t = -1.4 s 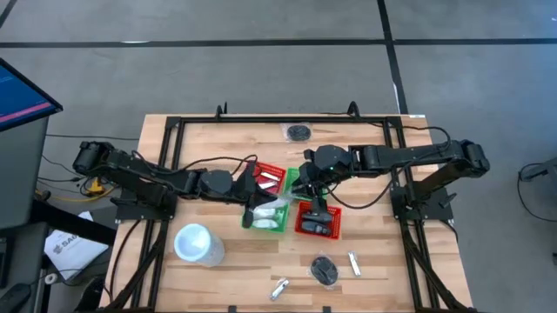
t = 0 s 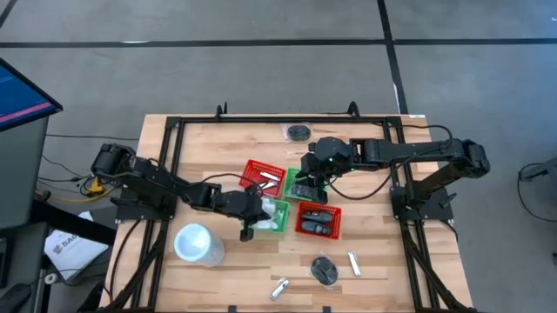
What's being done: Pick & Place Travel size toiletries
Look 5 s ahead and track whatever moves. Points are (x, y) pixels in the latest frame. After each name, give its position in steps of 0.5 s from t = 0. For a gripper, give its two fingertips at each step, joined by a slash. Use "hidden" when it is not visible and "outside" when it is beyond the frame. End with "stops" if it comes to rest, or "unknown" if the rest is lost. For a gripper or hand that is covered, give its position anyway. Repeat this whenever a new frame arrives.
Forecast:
robot's left gripper: (271, 218)/(271, 218) (272, 215)/(272, 216) (274, 210)/(274, 218) (274, 192)/(275, 202) (271, 167)/(274, 175) (270, 161)/(273, 169) stops
robot's right gripper: (295, 183)/(295, 178) (297, 184)/(297, 179) (297, 184)/(297, 179) (297, 184)/(297, 179) (297, 184)/(297, 179) (297, 165)/(298, 160) (294, 145)/(295, 141) (295, 138)/(296, 135) (288, 140)/(291, 133) stops

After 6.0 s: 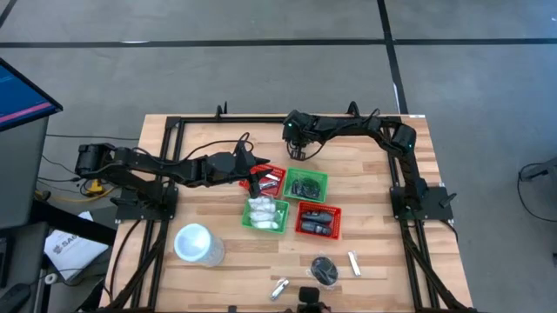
robot's left gripper: (270, 162)/(273, 169) (270, 162)/(273, 169) (270, 162)/(273, 170) (270, 163)/(273, 170) (269, 163)/(272, 170) (269, 163)/(272, 170) (269, 163)/(272, 170) (274, 179)/(275, 187) (281, 200)/(282, 207) (290, 224)/(289, 232) (301, 261)/(300, 269)
robot's right gripper: (295, 140)/(295, 140) (302, 139)/(302, 139) (309, 149)/(309, 149) (313, 168)/(313, 168) (313, 184)/(313, 184) (311, 183)/(311, 183) (309, 185)/(310, 181) (309, 189)/(310, 183) (307, 183)/(307, 177) (307, 172)/(308, 166) (310, 162)/(312, 156)

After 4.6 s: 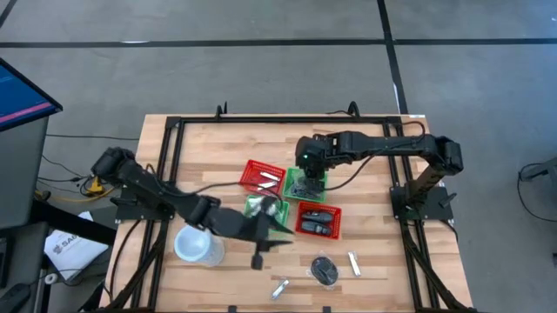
robot's left gripper: (294, 232)/(293, 239) (300, 265)/(299, 272) (286, 272)/(286, 278) (279, 269)/(280, 276) (283, 272)/(284, 277) (282, 273)/(283, 278) (280, 276)/(281, 282) (280, 281)/(282, 286) (278, 283)/(280, 289) (275, 288)/(278, 293) (274, 286)/(274, 286)
robot's right gripper: (307, 170)/(308, 164) (312, 159)/(313, 153) (314, 153)/(316, 148) (314, 154)/(316, 148) (313, 153)/(315, 147) (313, 153)/(315, 147) (313, 153)/(315, 148) (313, 153)/(315, 148) (314, 154)/(316, 148) stops

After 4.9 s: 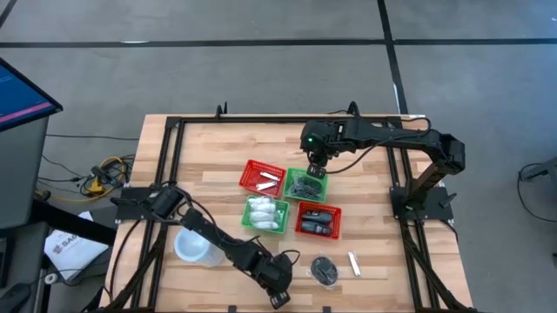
silver nail clipper: hidden (281, 293) (281, 293) (281, 294) (281, 294) (282, 296) (282, 295) (281, 289) (281, 282) (280, 277) hidden
robot's left gripper: (274, 287)/(275, 289) (276, 281)/(276, 281) (277, 288)/(277, 291) (275, 291)/(277, 300) (274, 293)/(276, 301) (271, 297)/(273, 304) (268, 297)/(269, 304) (270, 291)/(270, 293) (272, 278)/(272, 280) (275, 277)/(275, 279) (270, 260)/(270, 261)

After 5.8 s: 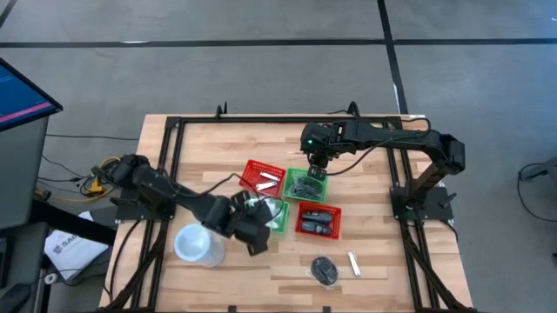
robot's left gripper: (262, 222)/(263, 223) (255, 199)/(255, 200) (248, 179)/(248, 180) (246, 169)/(246, 171) (249, 175)/(249, 177) (252, 175)/(253, 178) (252, 172)/(255, 179) (253, 169)/(256, 176) (254, 176)/(256, 183) stops
robot's right gripper: (312, 159)/(314, 153) (312, 159)/(314, 153) (311, 159)/(313, 153) (309, 158)/(311, 152) (309, 158)/(311, 152) (309, 158)/(311, 152) (309, 158)/(311, 152) (318, 170)/(320, 164) (334, 211)/(336, 205) (349, 243)/(352, 237) (357, 255)/(361, 250)

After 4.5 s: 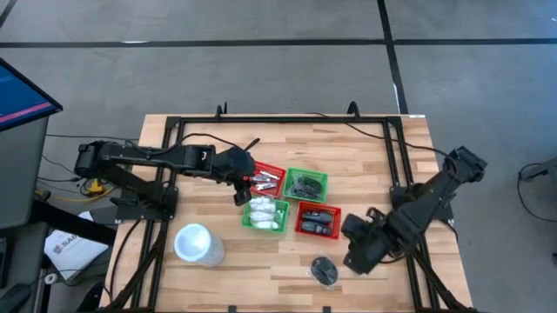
silver nail clipper: hidden (354, 263) hidden hidden hidden hidden hidden hidden hidden hidden (354, 244)
robot's right gripper: (349, 243)/(352, 237) (357, 255)/(361, 250) (350, 269)/(355, 265) (358, 276)/(363, 272) (357, 275)/(363, 272) (353, 275)/(359, 272) (354, 273)/(360, 271) (354, 271)/(360, 269) (357, 270)/(359, 269) (361, 267)/(363, 266) (359, 254)/(361, 253)

